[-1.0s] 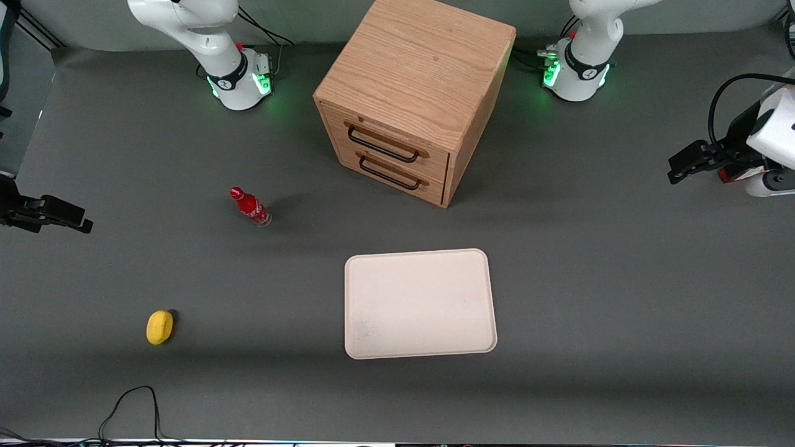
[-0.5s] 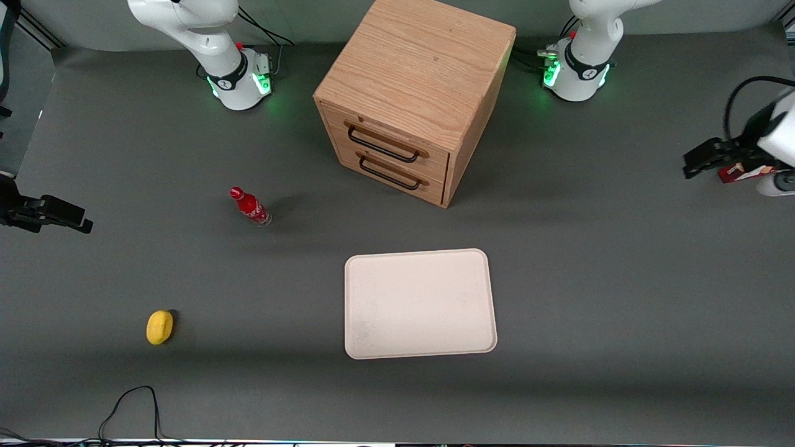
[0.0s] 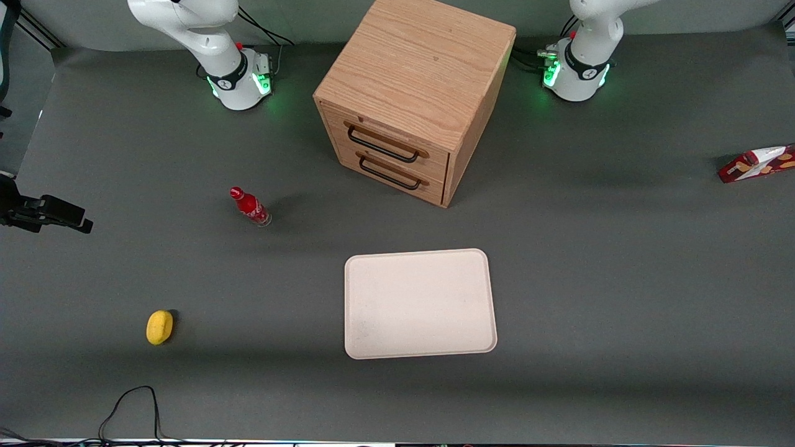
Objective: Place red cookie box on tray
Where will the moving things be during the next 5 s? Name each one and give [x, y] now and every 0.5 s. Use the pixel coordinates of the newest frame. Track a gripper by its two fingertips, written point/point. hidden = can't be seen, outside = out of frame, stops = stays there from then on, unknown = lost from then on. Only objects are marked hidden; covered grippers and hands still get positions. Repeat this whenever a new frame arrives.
red cookie box: [760, 163] [760, 163] [760, 163] [760, 163] [763, 169] [768, 179] [772, 188] [782, 214] [771, 223] [697, 236] [586, 257]
gripper: outside outside outside [794, 135]/outside [773, 144]/[788, 165] [779, 157]/[779, 158] [790, 172]/[791, 173] outside [788, 218]/[789, 218] [697, 236]/[699, 237] [583, 258]/[585, 258]

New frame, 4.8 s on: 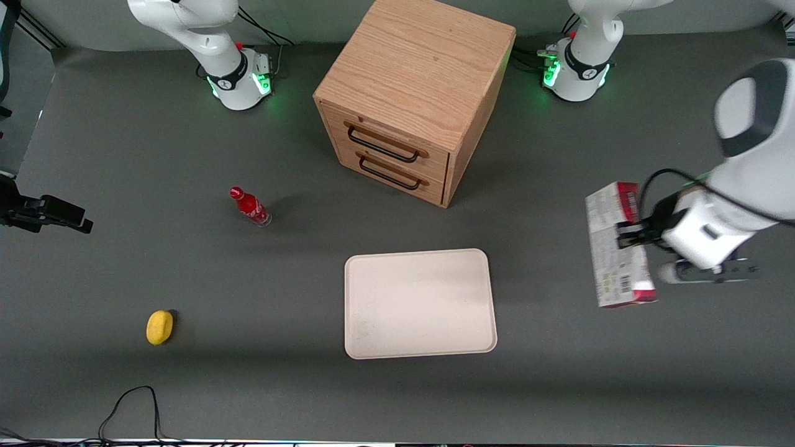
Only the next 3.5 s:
red cookie box: [620, 245] [529, 278] [483, 288] [479, 294] stops
gripper: [624, 244]/[625, 244] [528, 279]/[529, 279] [482, 290]/[483, 290] [479, 296]/[480, 296] [470, 301]/[492, 298] [508, 307]/[550, 304] [641, 265]/[689, 259] [710, 194]/[762, 186]

